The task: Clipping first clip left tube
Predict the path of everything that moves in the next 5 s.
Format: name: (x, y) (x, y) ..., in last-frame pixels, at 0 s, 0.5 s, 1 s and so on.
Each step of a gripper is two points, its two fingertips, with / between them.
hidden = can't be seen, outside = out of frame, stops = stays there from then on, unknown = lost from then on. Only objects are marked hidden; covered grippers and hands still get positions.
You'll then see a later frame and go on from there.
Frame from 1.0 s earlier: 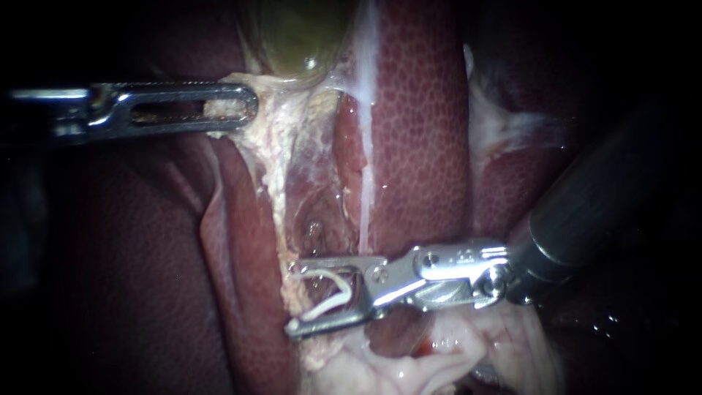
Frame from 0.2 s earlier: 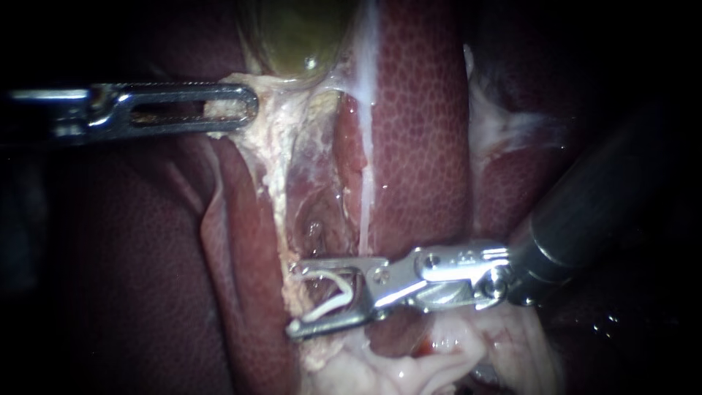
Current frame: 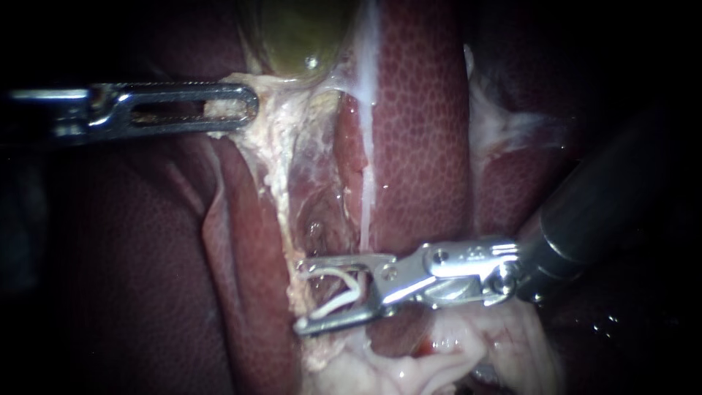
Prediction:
white surgical clip: (333, 292) (346, 279) (344, 272) (328, 275) (319, 291) (303, 302) (287, 308) (277, 309) (270, 307) (270, 307) (263, 308)
cream-colored tissue tube: (292, 255) (297, 253) (296, 253) (291, 252) (286, 253) (279, 256) (273, 257) (270, 257) (268, 257) (268, 257) (274, 259)
right gripper: (298, 266)/(297, 328) (308, 251)/(312, 314) (307, 244)/(310, 307) (297, 247)/(294, 310) (287, 262)/(285, 326) (269, 274)/(269, 339) (252, 284)/(255, 345) (241, 287)/(246, 345) (233, 287)/(238, 343) (231, 286)/(238, 342) (227, 307)/(229, 323)

